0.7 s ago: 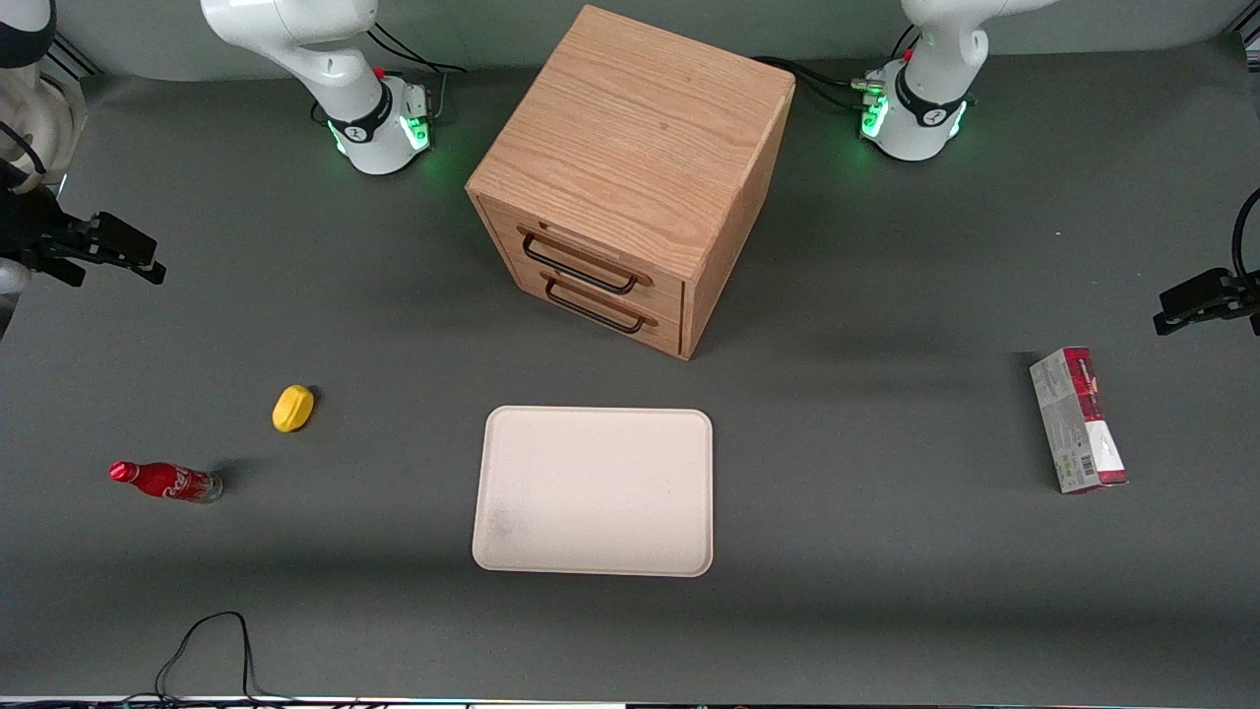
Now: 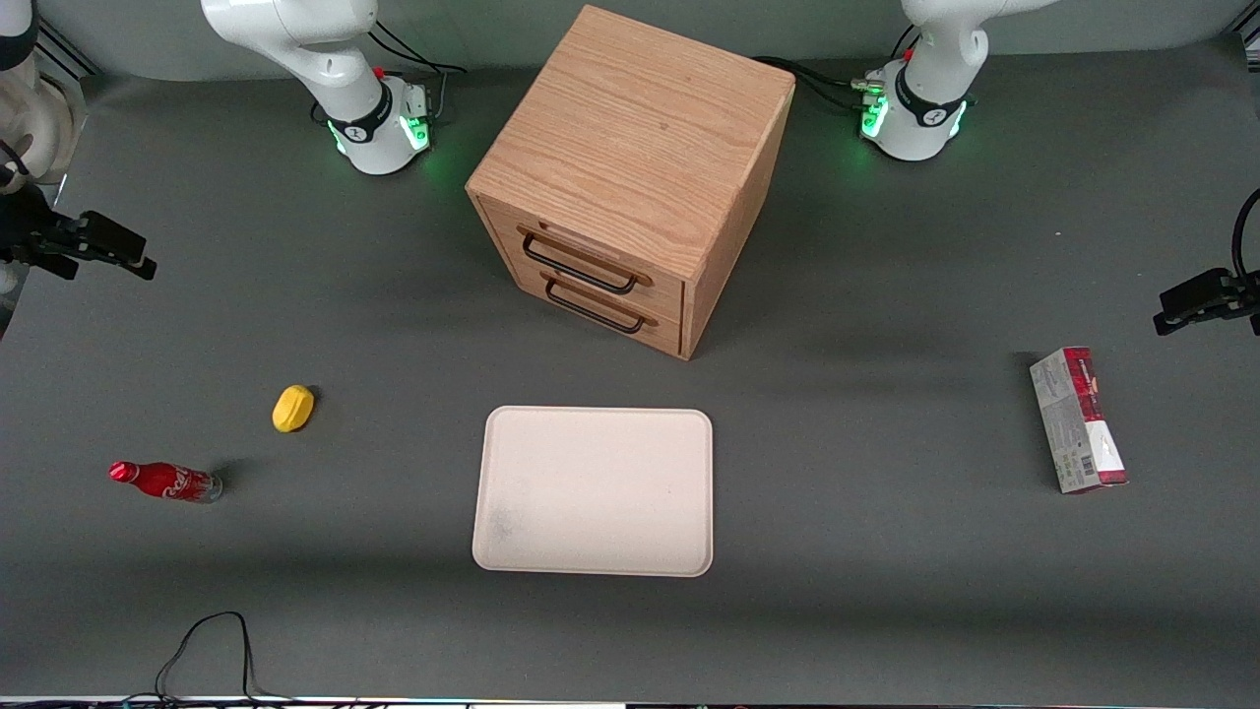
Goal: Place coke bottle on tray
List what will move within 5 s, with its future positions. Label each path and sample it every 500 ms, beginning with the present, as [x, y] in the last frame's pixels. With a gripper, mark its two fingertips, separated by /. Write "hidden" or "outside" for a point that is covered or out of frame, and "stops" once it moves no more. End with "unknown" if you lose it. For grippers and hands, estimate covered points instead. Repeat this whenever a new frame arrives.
red coke bottle: [171, 481] [171, 481] [171, 481] [171, 481] [171, 481] [171, 481] [167, 475] [198, 456] [300, 449] [430, 483] [485, 505]
gripper: [80, 274]/[152, 274] [49, 348]/[119, 349] [61, 447]/[125, 442] [84, 478]/[146, 470] [105, 477]/[165, 468] [129, 478]/[161, 473] [131, 482]/[152, 480] [120, 444]/[144, 445] [256, 424]/[280, 431] [404, 473]/[425, 481] [458, 495]/[478, 502]

